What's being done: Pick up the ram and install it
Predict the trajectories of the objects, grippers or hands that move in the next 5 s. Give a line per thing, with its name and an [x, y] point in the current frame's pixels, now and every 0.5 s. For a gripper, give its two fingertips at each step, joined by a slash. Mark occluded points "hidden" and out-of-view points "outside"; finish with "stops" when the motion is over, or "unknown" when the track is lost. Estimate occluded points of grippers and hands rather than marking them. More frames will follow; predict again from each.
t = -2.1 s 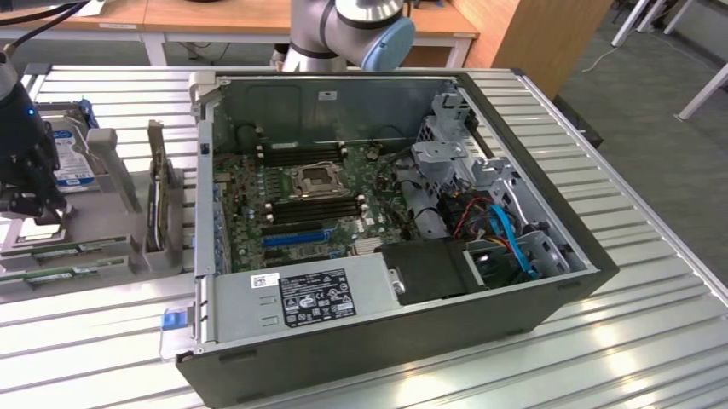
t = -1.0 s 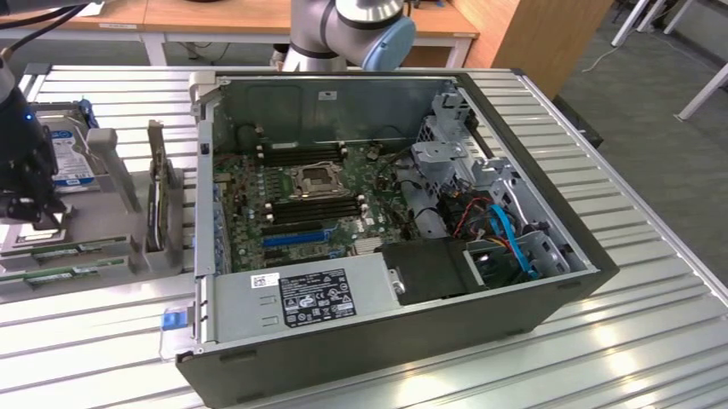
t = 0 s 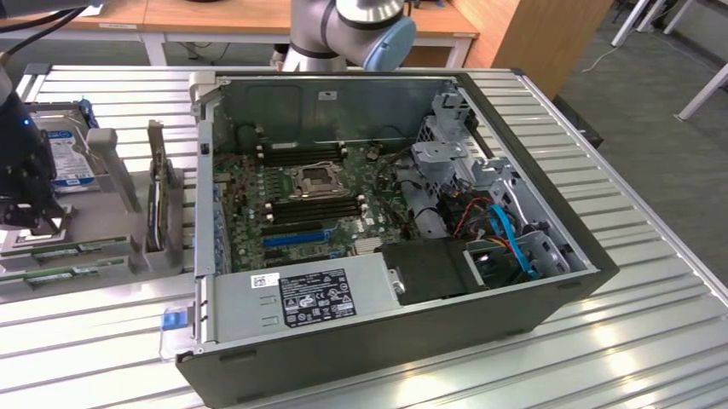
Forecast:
black robot gripper: [57, 234]/[64, 217] [56, 237]/[63, 219] [55, 240]/[62, 221] [54, 242]/[61, 223] [53, 244]/[60, 225] [53, 247]/[60, 227] [52, 250]/[59, 230] [51, 253]/[59, 232] stops

